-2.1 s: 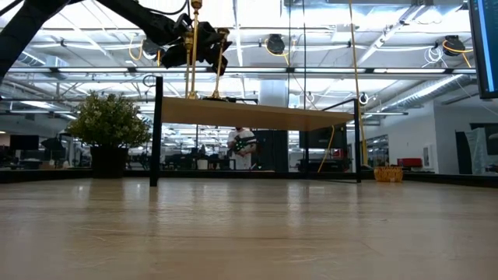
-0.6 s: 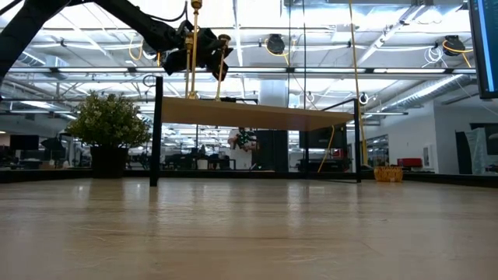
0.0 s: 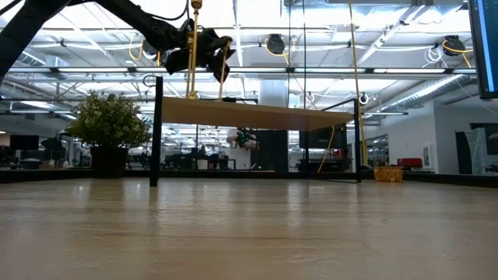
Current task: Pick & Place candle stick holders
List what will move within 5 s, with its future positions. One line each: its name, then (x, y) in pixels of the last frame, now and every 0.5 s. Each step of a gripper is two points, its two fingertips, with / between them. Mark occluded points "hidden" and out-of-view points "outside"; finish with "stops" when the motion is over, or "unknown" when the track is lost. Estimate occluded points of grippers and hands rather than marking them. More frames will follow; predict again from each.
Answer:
robot's left gripper: (234, 45)/(228, 38) (230, 49)/(223, 38) (230, 48)/(223, 37) (230, 48)/(223, 36) (226, 37)/(219, 25) (226, 25)/(219, 15) (215, 5)/outside (217, 1)/outside outside (214, 4)/outside (197, 10)/(198, 1)
robot's right gripper: outside outside outside outside outside outside (270, 17)/(272, 16) (257, 37)/(261, 39) (243, 53)/(248, 58) (236, 52)/(240, 59) (229, 50)/(234, 58)

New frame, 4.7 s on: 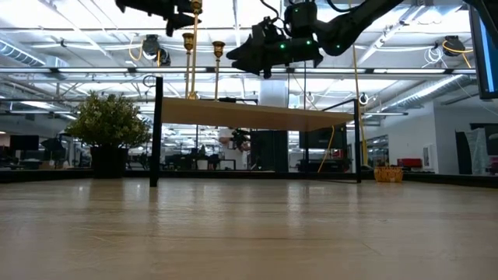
robot's left gripper: (203, 18)/(204, 10) (195, 6)/outside (184, 12)/(185, 7) (166, 8)/(166, 2) (160, 13)/(160, 7) stops
robot's right gripper: (235, 50)/(239, 57) (227, 54)/(231, 61) (225, 59)/(230, 66) (226, 59)/(231, 66) (222, 62)/(228, 70) (217, 67)/(222, 74) (220, 71)/(224, 76) (222, 75)/(223, 77) (217, 74)/(217, 74) (217, 73)/(218, 73) (212, 70)/(212, 70)

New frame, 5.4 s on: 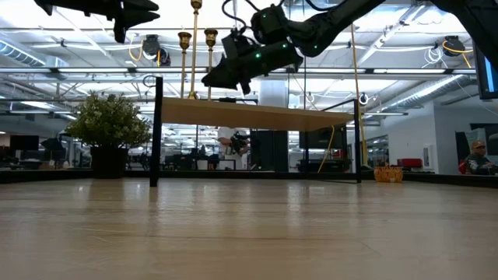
robot's right gripper: (213, 76)/(214, 77) (212, 76)/(218, 83) (226, 67)/(233, 76) (292, 69)/(299, 72) (342, 80)/(354, 79) (371, 104)/(391, 100) (367, 107)/(387, 104) (359, 107)/(382, 104) (359, 108)/(387, 107) (369, 138)/(400, 142) (365, 138)/(395, 144)

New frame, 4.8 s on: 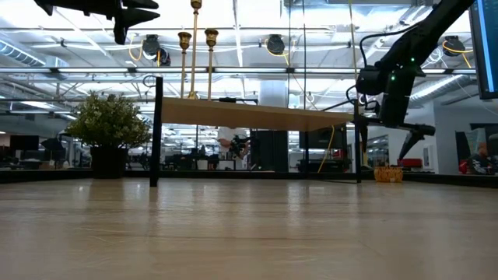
robot's right gripper: (366, 139)/(397, 144) (359, 134)/(388, 141) (354, 122)/(380, 131) (366, 105)/(395, 107) (378, 138)/(409, 134) (377, 155)/(409, 150) (373, 164)/(404, 162) (365, 162)/(394, 162) (359, 161)/(388, 161) (363, 166)/(392, 167) (366, 169)/(397, 169)

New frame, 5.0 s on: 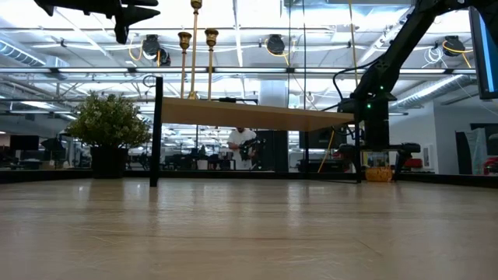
small wicker basket: (379, 174) (381, 174) (377, 151) (373, 127) (352, 110) (327, 95) (302, 80) (298, 97) (302, 107) (303, 110) (300, 112)
robot's right gripper: (366, 169)/(397, 169) (370, 169)/(393, 169) (373, 159)/(396, 159) (367, 121)/(388, 124) (330, 82)/(346, 93) (303, 42)/(315, 56) (285, 60)/(300, 68) (286, 99)/(302, 103) (293, 106)/(309, 108) (292, 106)/(307, 108) (288, 102)/(305, 105)

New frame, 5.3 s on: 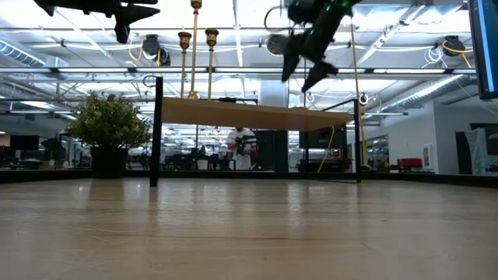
robot's right gripper: (287, 78)/(304, 86) (357, 31)/(381, 47) (483, 13)/outside outside outside outside outside outside outside outside outside

